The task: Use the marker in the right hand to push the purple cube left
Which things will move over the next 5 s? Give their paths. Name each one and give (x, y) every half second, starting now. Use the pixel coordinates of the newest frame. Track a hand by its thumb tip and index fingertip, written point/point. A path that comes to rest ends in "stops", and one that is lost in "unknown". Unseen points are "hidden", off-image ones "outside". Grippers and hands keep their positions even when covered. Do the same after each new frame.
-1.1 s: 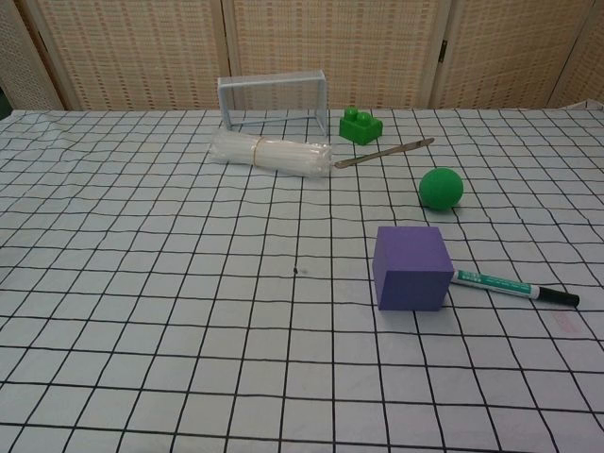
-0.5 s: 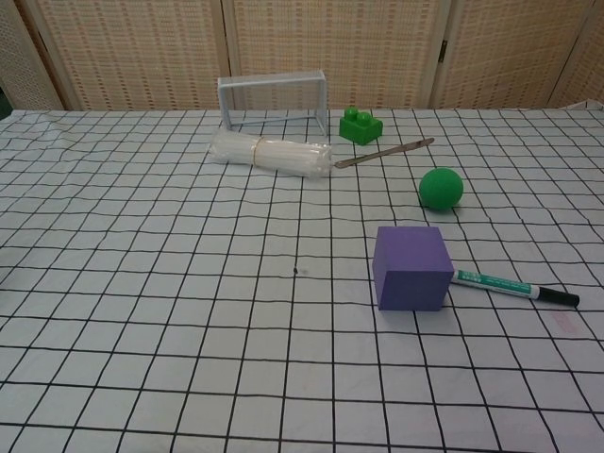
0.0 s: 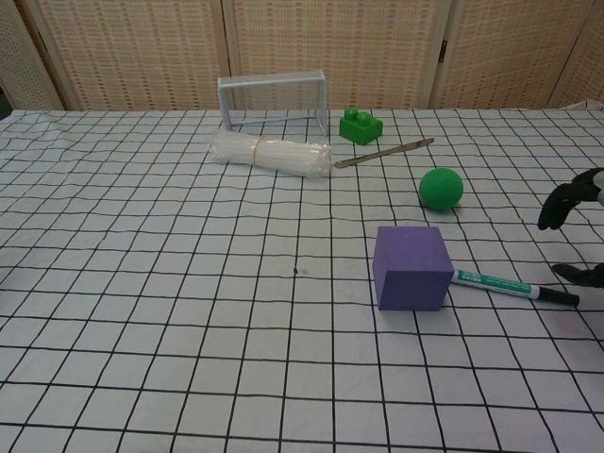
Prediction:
green marker with black cap: (515, 288) (515, 288) (515, 288) (515, 288) (515, 288) (514, 291) (515, 293) (517, 300) (528, 294) (538, 281) (512, 272)
right robot hand: (553, 268)/(542, 227) (509, 277)/(505, 251) (503, 291)/(498, 266) (496, 295)/(491, 270) (488, 295)/(483, 273) (484, 297)/(482, 278) (487, 303)/(484, 282) (486, 304)/(486, 284) (496, 299)/(498, 279) (506, 284)/(506, 264) (479, 277)/(476, 258)

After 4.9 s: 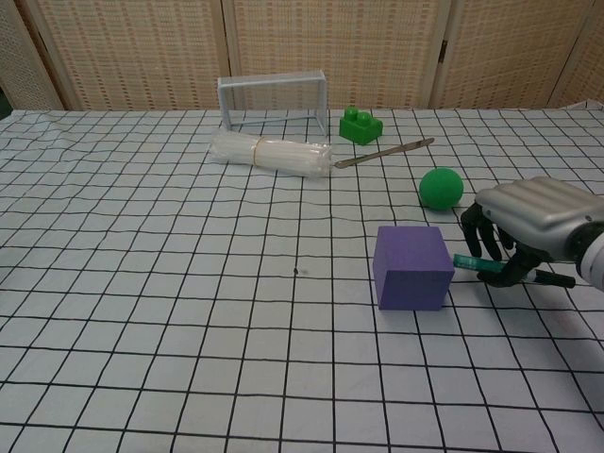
purple cube: (412, 267) (410, 266) (371, 257) (346, 251) (303, 249) (258, 244) (211, 245) (169, 245) (147, 245) (143, 245) (142, 245)
green marker with black cap: (512, 271) (512, 277) (466, 265) (437, 253) (391, 249) (344, 243) (296, 243) (253, 243) (246, 238) (277, 228) (430, 235)
right robot hand: (479, 275)/(477, 257) (479, 284)/(476, 264) (436, 274)/(433, 254) (409, 262)/(407, 243) (368, 257)/(366, 239) (323, 251)/(321, 233) (275, 253)/(272, 234) (232, 253)/(229, 233) (224, 248)/(222, 228) (255, 237)/(254, 217) (404, 244)/(401, 226)

